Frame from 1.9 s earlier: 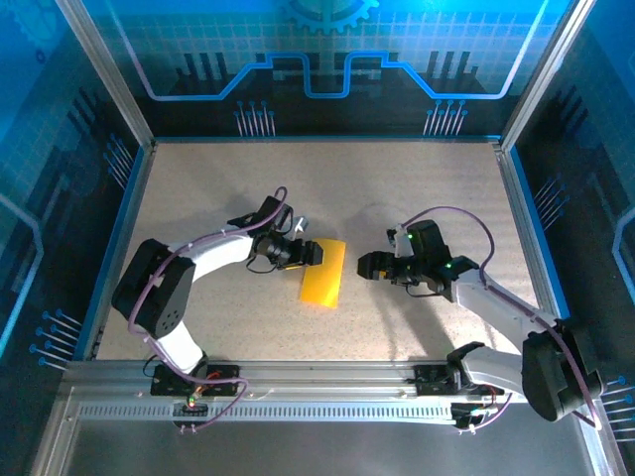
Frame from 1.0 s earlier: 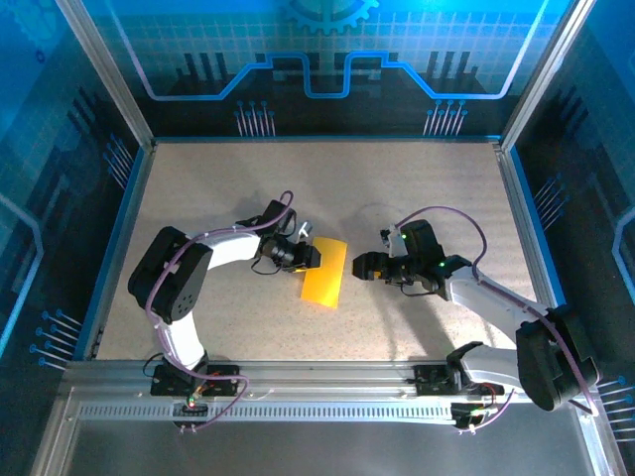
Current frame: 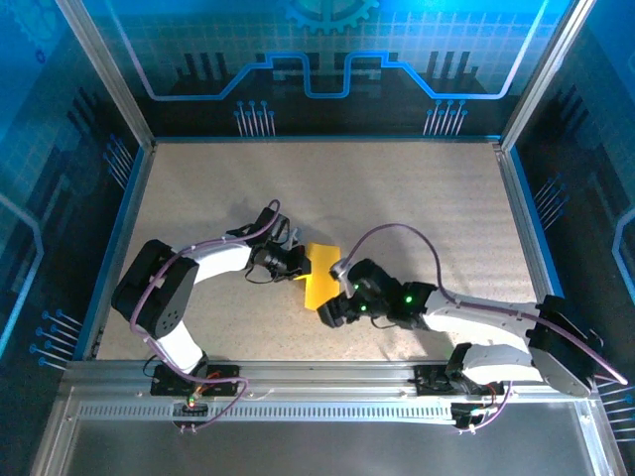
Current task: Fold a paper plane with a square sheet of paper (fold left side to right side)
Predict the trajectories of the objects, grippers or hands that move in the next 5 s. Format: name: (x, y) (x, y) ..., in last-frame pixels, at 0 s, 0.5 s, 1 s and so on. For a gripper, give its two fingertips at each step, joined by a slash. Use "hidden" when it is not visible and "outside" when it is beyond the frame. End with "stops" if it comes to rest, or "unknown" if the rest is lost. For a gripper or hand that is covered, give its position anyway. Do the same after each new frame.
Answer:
robot's left gripper: (311, 274)/(311, 273) (311, 280)/(312, 280) (312, 282)/(312, 281) (306, 273)/(314, 269) (309, 259)/(315, 257) (325, 272)/(327, 272) stops
robot's right gripper: (322, 309)/(342, 295) (315, 326)/(333, 301) (309, 314)/(321, 298) (318, 309)/(319, 309) (318, 309)/(319, 309) (316, 311)/(316, 311) (320, 309)/(320, 309) (329, 305)/(329, 305) (333, 299)/(333, 299) stops

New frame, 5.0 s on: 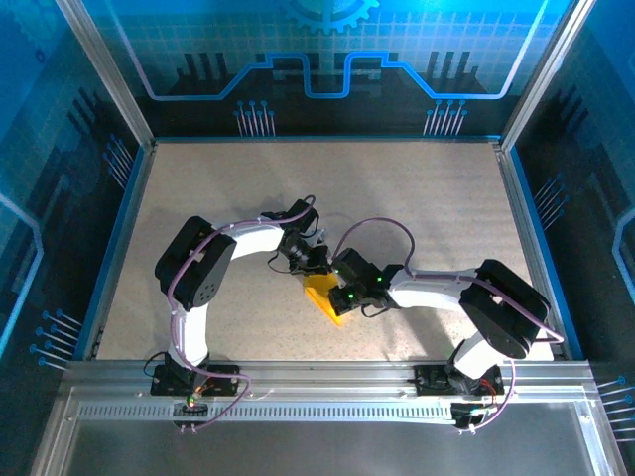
robot's left gripper: (326, 276)/(326, 276) (326, 276)/(326, 276) (325, 276)/(327, 276) (321, 251)/(325, 250) (301, 282)/(305, 281) (317, 293)/(320, 292) (318, 298)/(320, 297) stops
robot's right gripper: (334, 300)/(335, 300) (333, 299)/(334, 299) (333, 301)/(334, 301) (331, 301)/(333, 300) (331, 301)/(333, 300) (331, 301)/(333, 300) (331, 301)/(333, 300) (330, 301)/(333, 300) (329, 300)/(333, 299) (331, 300)/(338, 297) (336, 290)/(347, 288)

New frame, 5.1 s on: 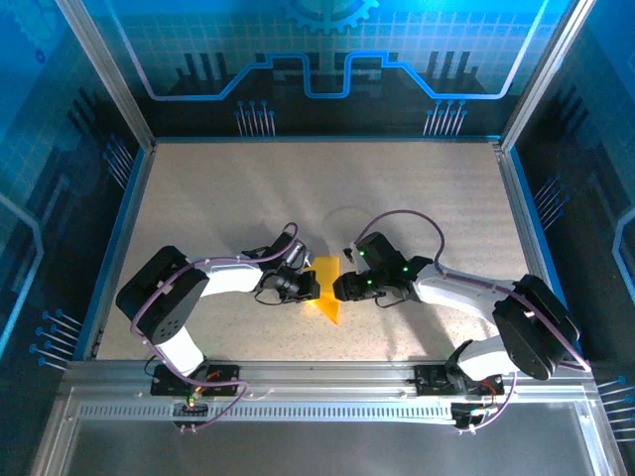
robot's right gripper: (336, 291)/(346, 290) (328, 304)/(330, 304) (324, 311)/(326, 311) (326, 315)/(328, 315) (328, 317)/(329, 317) (329, 319)/(331, 319) (330, 320)/(332, 320) (332, 322)/(334, 322) (336, 323)/(338, 323) (331, 317)/(332, 317) (332, 318)/(332, 318)

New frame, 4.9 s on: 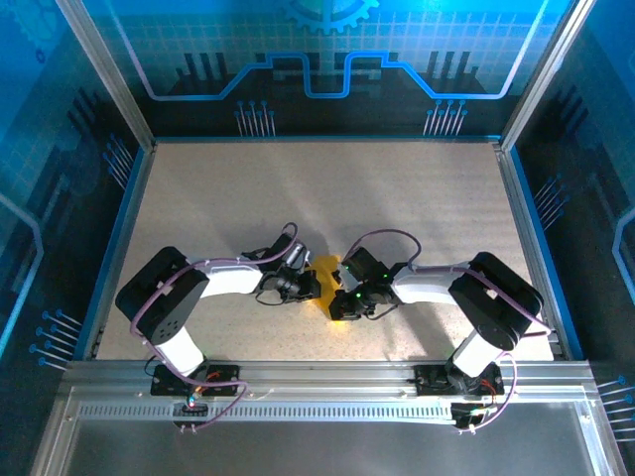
robot's left gripper: (318, 296)/(319, 295) (315, 295)/(316, 295) (323, 301)/(324, 301) (322, 303)/(322, 303) (319, 301)/(319, 300) (302, 284)/(302, 284) (289, 271)/(289, 271) (308, 289)/(308, 289) stops
robot's right gripper: (332, 318)/(333, 318) (331, 318)/(331, 318) (331, 318)/(331, 318) (330, 318)/(331, 318) (330, 318)/(330, 318) (329, 316)/(330, 316) (329, 316)/(329, 316) (329, 316)/(329, 316) (329, 316)/(329, 316) (328, 310)/(329, 310) (319, 304)/(319, 304)

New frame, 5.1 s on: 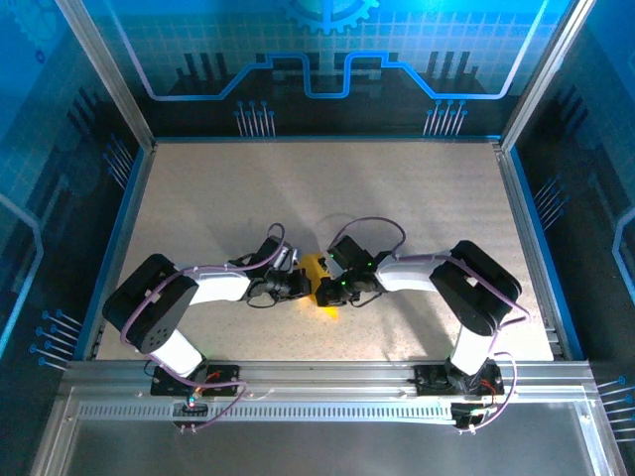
robot's left gripper: (310, 291)/(311, 291) (310, 291)/(310, 291) (310, 291)/(310, 291) (310, 290)/(310, 290) (290, 266)/(302, 261) (291, 272)/(303, 267) (303, 266)/(305, 266) (305, 263)/(306, 263) (307, 265)/(308, 265) (307, 266)/(308, 265) (298, 262)/(305, 258)
robot's right gripper: (318, 303)/(319, 303) (319, 304)/(320, 304) (332, 316)/(332, 316) (339, 321)/(340, 321) (342, 293)/(354, 292) (339, 288)/(353, 286) (334, 295)/(349, 291) (313, 306)/(330, 298) (318, 301)/(331, 295) (322, 302)/(329, 298) (329, 301)/(329, 301)

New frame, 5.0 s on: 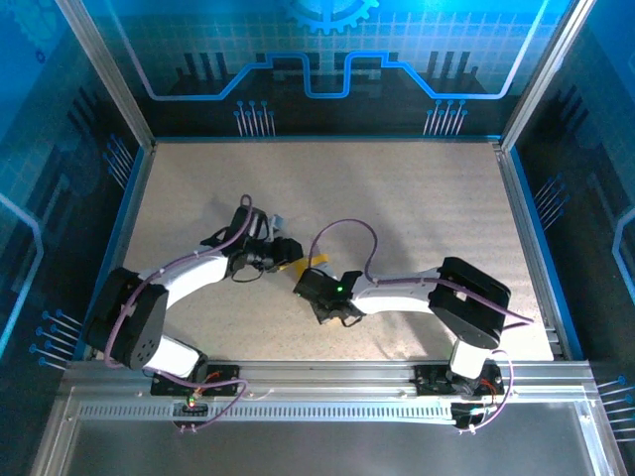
robot's left gripper: (295, 260)/(303, 256) (281, 256)/(291, 250) (296, 277)/(306, 272) (302, 283)/(312, 279) (305, 280)/(314, 276) (305, 278)/(315, 274) stops
robot's right gripper: (330, 302)/(330, 302) (324, 300)/(325, 300) (318, 301)/(319, 301) (318, 300)/(319, 300) (319, 301)/(319, 301) (317, 296)/(323, 297) (322, 287)/(329, 288) (320, 288)/(324, 289) (324, 288)/(326, 289) stops

